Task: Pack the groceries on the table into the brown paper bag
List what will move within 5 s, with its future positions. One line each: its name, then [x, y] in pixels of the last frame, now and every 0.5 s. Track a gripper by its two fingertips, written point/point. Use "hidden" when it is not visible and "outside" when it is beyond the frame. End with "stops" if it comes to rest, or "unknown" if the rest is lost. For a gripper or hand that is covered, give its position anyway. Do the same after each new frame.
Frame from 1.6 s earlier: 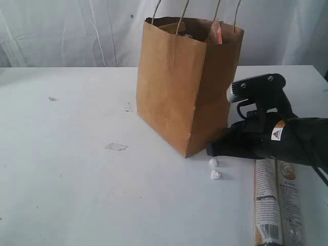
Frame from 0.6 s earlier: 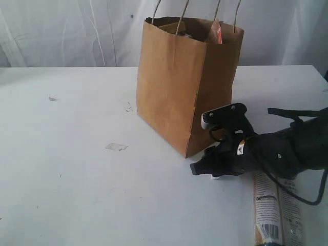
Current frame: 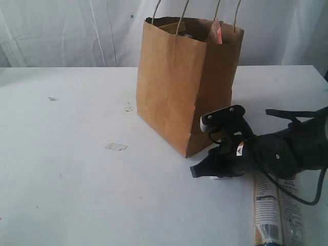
robot's right gripper: [208, 164]/[218, 161] [210, 165]/[214, 163] [214, 167]/[214, 167] [199, 156]/[216, 151] [207, 165]/[212, 163] [201, 171]/[206, 169] [192, 136]/[197, 134] [206, 48]/[210, 48] [208, 8]/[212, 7] [204, 22]/[211, 20] [201, 23]/[208, 22]

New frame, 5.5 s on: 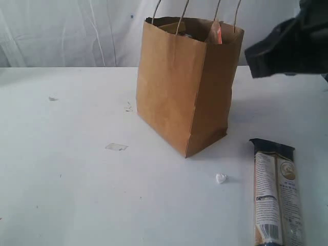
robot's right gripper: [247, 54]/[247, 54] [233, 131]/[233, 131] [203, 189]/[213, 178] [213, 183]/[228, 172] [215, 182]/[231, 173] [219, 180]/[226, 176] [138, 209]/[144, 203] [33, 238]/[41, 235] [78, 51]/[87, 54] outside [208, 18]/[214, 19]

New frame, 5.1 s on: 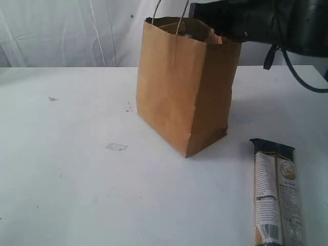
robot's right gripper: [209, 21]/[215, 22] [204, 20]/[219, 22] outside [293, 96]/[293, 96] [239, 238]/[239, 238] [250, 160]/[287, 149] [243, 153]/[285, 141] [238, 147]/[280, 137] [230, 130]/[272, 132] [258, 142]/[303, 148] [250, 148]/[292, 153]

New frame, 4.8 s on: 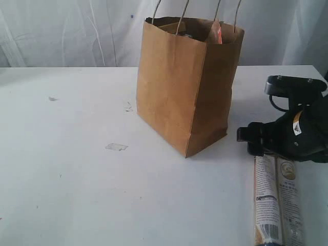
long spaghetti packet: [277, 195] [277, 195] [277, 195] [277, 195] [277, 195] [277, 195] [279, 196] [288, 202] [291, 172] [289, 93] [286, 44]
robot's right gripper: [250, 148]/[292, 153] [247, 148]/[300, 152] [243, 147]/[298, 152] [247, 162]/[298, 172] [244, 160]/[295, 169] [247, 169]/[298, 177] [245, 170]/[294, 179] [261, 177]/[285, 178] [278, 175]/[302, 174] [297, 78]/[323, 76] outside

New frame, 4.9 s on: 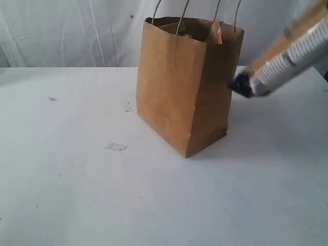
long spaghetti packet: [293, 48] [259, 28] [225, 6] [229, 7] [220, 16] [213, 26] [208, 37] [206, 41] stops
robot's right gripper: outside outside outside outside outside outside [215, 1]/[238, 7] [215, 1]/[238, 7] outside [311, 20]/[311, 20] outside

